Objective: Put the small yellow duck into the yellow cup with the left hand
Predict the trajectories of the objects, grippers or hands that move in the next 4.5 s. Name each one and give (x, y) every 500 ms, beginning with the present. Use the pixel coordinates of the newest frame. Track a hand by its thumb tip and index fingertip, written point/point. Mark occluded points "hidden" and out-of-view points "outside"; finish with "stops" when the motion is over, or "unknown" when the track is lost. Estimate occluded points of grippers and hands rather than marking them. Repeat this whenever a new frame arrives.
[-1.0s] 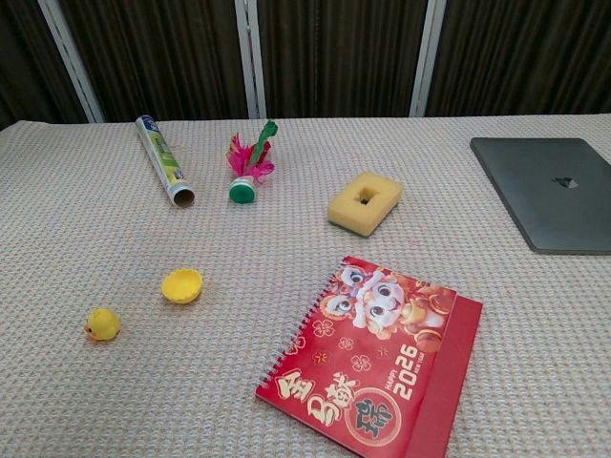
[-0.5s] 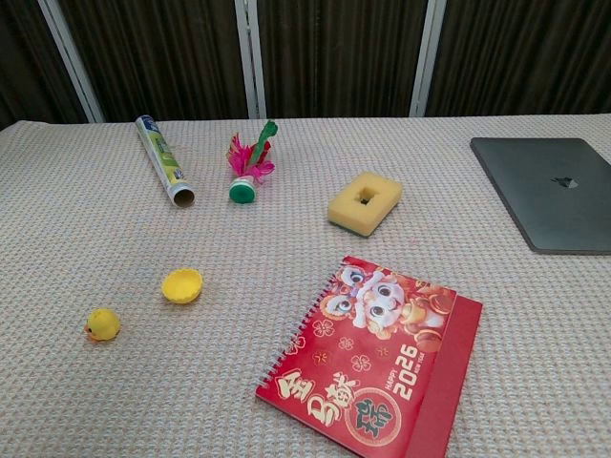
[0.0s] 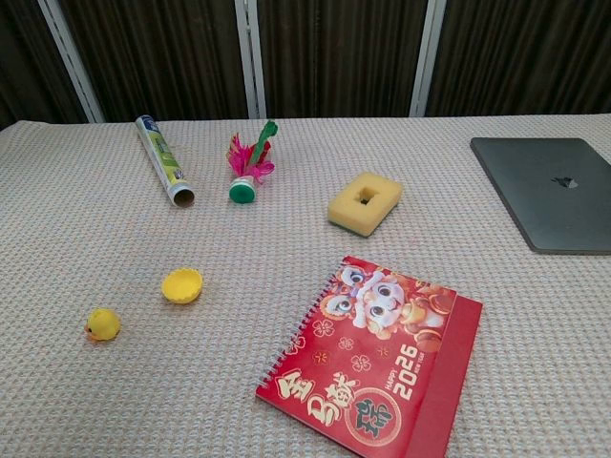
small yellow duck: (102, 324) (102, 324) (102, 324) (102, 324) (114, 316) (135, 287) (169, 261) (180, 278) stops
left hand: outside (0, 291)/(2, 236) (31, 321)/(68, 268) (71, 343)/(100, 294) (104, 325)/(118, 302) (127, 297)/(139, 274) (161, 270)/(172, 248) (174, 285)/(188, 258) (155, 278)/(180, 231) (123, 263)/(155, 198)

